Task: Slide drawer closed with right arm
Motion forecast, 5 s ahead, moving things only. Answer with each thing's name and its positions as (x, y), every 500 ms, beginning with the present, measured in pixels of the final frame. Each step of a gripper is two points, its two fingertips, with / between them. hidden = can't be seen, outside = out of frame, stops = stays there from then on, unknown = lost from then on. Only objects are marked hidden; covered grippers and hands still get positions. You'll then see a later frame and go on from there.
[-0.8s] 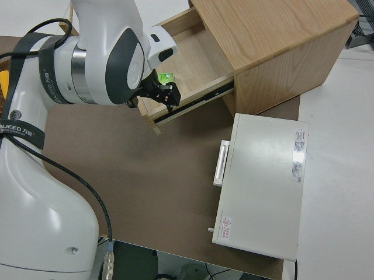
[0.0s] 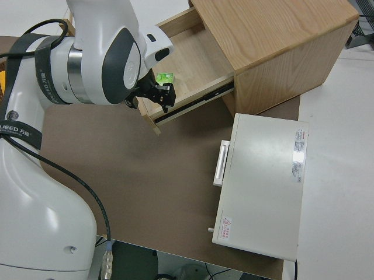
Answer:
black robot gripper: (166, 112)/(134, 108) (143, 115)/(126, 112) (121, 117)/(117, 116) (104, 122)/(102, 120) (88, 128)/(86, 125) (73, 132)/(71, 130) (81, 127)/(80, 124) (89, 117)/(88, 114) (97, 102)/(95, 99) (108, 96)/(106, 93) (118, 92)/(117, 89)

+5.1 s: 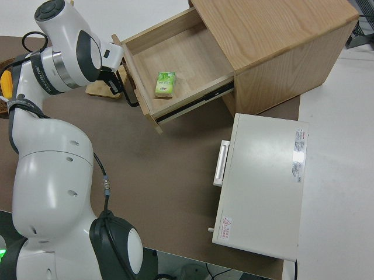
wooden drawer with black handle: (176, 66) (189, 61) (201, 55) (215, 48) (228, 42) (239, 37) (250, 32) (253, 30) stops
green tissue pack: (165, 85) (178, 79) (191, 73) (205, 66) (217, 60) hidden hidden hidden hidden hidden hidden
black robot gripper: (120, 91)/(118, 88) (135, 87)/(133, 84) (150, 83)/(148, 80) (166, 80)/(165, 77) (183, 77)/(181, 74) (194, 75)/(192, 72) (205, 72)/(203, 69) (194, 69)/(193, 67) (173, 71)/(171, 68) (157, 77)/(149, 75) (154, 89)/(130, 88)

